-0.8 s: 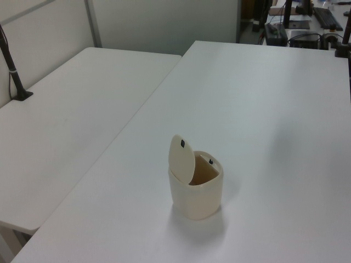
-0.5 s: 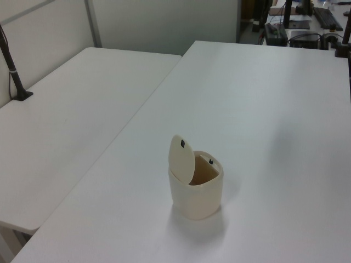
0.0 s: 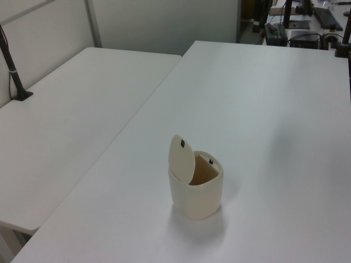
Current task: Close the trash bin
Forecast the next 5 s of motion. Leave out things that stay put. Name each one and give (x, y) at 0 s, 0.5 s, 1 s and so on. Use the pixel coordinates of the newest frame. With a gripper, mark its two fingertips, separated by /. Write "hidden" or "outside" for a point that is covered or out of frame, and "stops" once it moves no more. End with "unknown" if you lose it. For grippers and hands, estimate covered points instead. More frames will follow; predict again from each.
gripper: (265, 25)/(258, 34) (265, 26)/(258, 35) (266, 27)/(259, 36) (259, 39)/(251, 47) (238, 72)/(226, 81) (205, 103)/(187, 108) (175, 115)/(173, 115) (174, 144)/(174, 144) stops

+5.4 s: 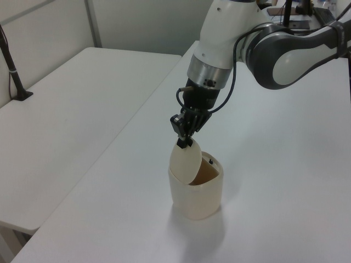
cream trash bin lid: (185, 160) (191, 162) (195, 166) stops
gripper: (181, 146)/(180, 146) (194, 146)/(194, 146) (203, 154)/(202, 154) (207, 160)/(207, 160) (207, 160)/(207, 161) (219, 122)/(219, 123) (241, 71)/(241, 71) (264, 36)/(264, 37) (267, 36)/(267, 36) (272, 29)/(266, 35) (278, 25)/(271, 35)

